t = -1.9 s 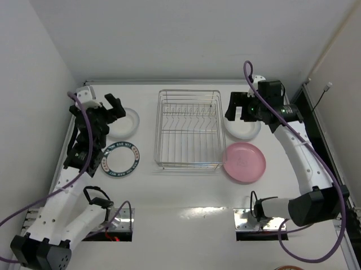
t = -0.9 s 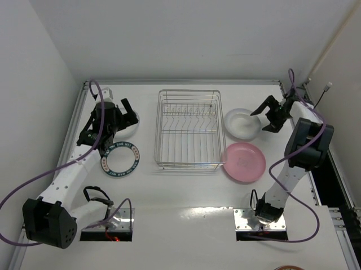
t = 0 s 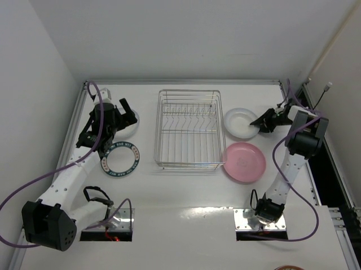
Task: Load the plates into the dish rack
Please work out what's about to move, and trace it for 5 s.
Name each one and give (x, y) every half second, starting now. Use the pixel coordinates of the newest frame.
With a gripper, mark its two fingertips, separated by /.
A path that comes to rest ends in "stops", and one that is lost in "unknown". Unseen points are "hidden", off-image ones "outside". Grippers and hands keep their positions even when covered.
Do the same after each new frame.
white deep plate: (241, 123) (241, 118) (255, 90) (234, 96) (224, 102) (219, 106) (216, 108) (217, 106) (218, 105) (215, 102) (212, 106)
robot's right gripper: (251, 125)/(253, 127) (252, 122)/(252, 123) (268, 93)/(269, 93) (239, 86)/(240, 86) (231, 97)/(232, 97) (227, 97)/(228, 97) (222, 99)/(223, 99) (224, 96)/(225, 96) (225, 96)/(226, 95) (224, 93)/(225, 93) (219, 99)/(220, 99)

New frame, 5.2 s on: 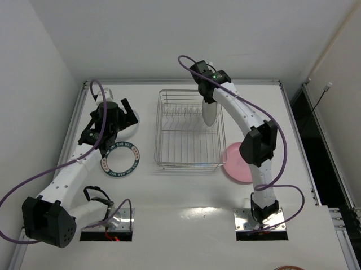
white deep plate: (210, 109) (209, 109) (209, 109) (209, 109) (209, 109) (207, 111) (202, 112) stops
robot's left gripper: (114, 122)/(133, 114) (113, 122)/(133, 115) (113, 122)/(133, 115) (113, 122)/(132, 115) (113, 122)/(132, 115) (115, 122)/(134, 115) (118, 122)/(138, 116) (118, 121)/(137, 115) (118, 117)/(137, 110) (118, 113)/(138, 111) (125, 113)/(144, 115)
robot's right gripper: (217, 100)/(218, 99) (215, 101)/(216, 100) (214, 102)/(215, 101) (214, 101)/(215, 101) (214, 103)/(215, 103) (213, 106)/(213, 106) (206, 111)/(207, 111) (192, 126)/(210, 122) (194, 110)/(213, 108) (192, 94)/(211, 94) (198, 84)/(215, 86)

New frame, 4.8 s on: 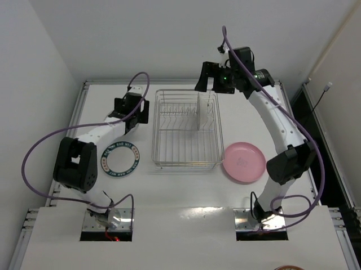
white deep plate: (122, 123) (122, 123) (121, 122) (118, 122) (124, 122) (155, 66) (186, 98) (190, 102) (189, 108) (190, 111) (190, 111)
robot's left gripper: (123, 115)/(142, 116) (127, 122)/(144, 124) (134, 122)/(136, 122) (127, 109)/(127, 109) (127, 109)/(127, 109) (144, 51)/(144, 51) (185, 84)/(185, 84) (187, 85)/(187, 85) (185, 94)/(185, 94) (188, 98)/(188, 98) (188, 96)/(203, 94)
robot's right gripper: (196, 89)/(214, 90) (205, 78)/(221, 80) (210, 77)/(225, 81) (211, 83)/(225, 88) (211, 86)/(224, 91) (215, 85)/(227, 91) (220, 87)/(233, 93) (223, 87)/(235, 94) (224, 88)/(237, 95) (225, 90)/(237, 97) (224, 91)/(237, 98)

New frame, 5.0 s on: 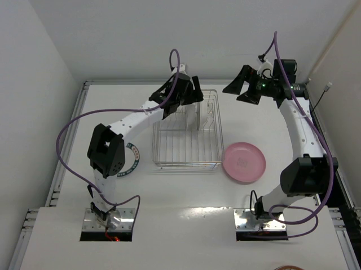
white plate with green lettered rim: (120, 159) (120, 159) (120, 159) (120, 159) (120, 159) (118, 161) (122, 151) (130, 136) (131, 110) (160, 75) (176, 95)
robot's left gripper: (188, 97)/(202, 94) (182, 88)/(200, 87) (122, 110)/(143, 104) (125, 151)/(144, 146) (127, 159)/(143, 155) (135, 155)/(137, 155) (134, 150)/(134, 150) (135, 126)/(135, 126) (135, 102)/(135, 102) (159, 63)/(159, 63) (177, 88)/(177, 88)
robot's right gripper: (224, 91)/(237, 98) (232, 97)/(248, 104) (232, 109)/(245, 119) (231, 108)/(243, 118) stops

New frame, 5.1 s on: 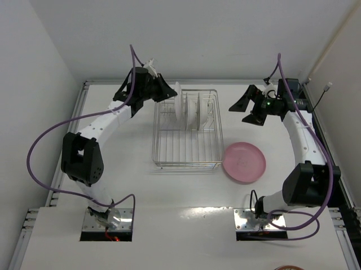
white plate with green lettered rim: (178, 102) (177, 114) (180, 113) stops
pink plate: (244, 162) (244, 162) (244, 162) (244, 162) (244, 162) (243, 160) (241, 152) (263, 113) (244, 83) (226, 89) (200, 91)
robot's left gripper: (177, 93)/(177, 93) (176, 104)/(176, 104) (177, 100)/(180, 99) (178, 95)/(185, 93) (156, 94)/(162, 90) (157, 97)/(164, 93) (156, 97)/(163, 93) (156, 98)/(162, 94) (154, 100)/(161, 96) (152, 101)/(158, 96) (145, 102)/(153, 98)
robot's right gripper: (230, 109)/(242, 119) (230, 110)/(242, 120) (230, 110)/(242, 120) (235, 112)/(249, 122) (253, 149)/(269, 163) (254, 160)/(266, 173) (257, 167)/(257, 167) (282, 123)/(282, 123) (266, 93)/(266, 93) (250, 93)/(250, 93) (217, 80)/(217, 80)

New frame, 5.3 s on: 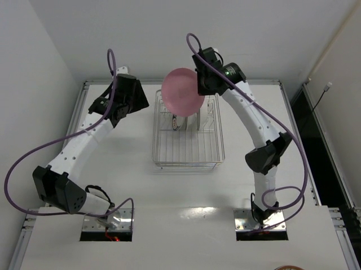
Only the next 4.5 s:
pink plate: (183, 92) (180, 99) (171, 108) (169, 104) (166, 102) (170, 103) (154, 83) (147, 70) (170, 95) (178, 102)
robot's left gripper: (134, 105)/(145, 102) (116, 103)/(128, 99) (114, 125)/(126, 121) (151, 120)/(166, 126) (157, 127)/(173, 138) (169, 125)/(173, 128) (173, 101)/(173, 101) (165, 80)/(165, 80) (181, 107)/(181, 107) (180, 104)/(180, 104)
robot's right gripper: (205, 91)/(205, 91) (198, 95)/(198, 95) (192, 112)/(192, 112) (186, 106)/(186, 106) (188, 103)/(188, 103) (192, 104)/(192, 104) (191, 87)/(210, 96) (215, 86)/(234, 95) (220, 95)/(238, 104) (226, 95)/(243, 105)

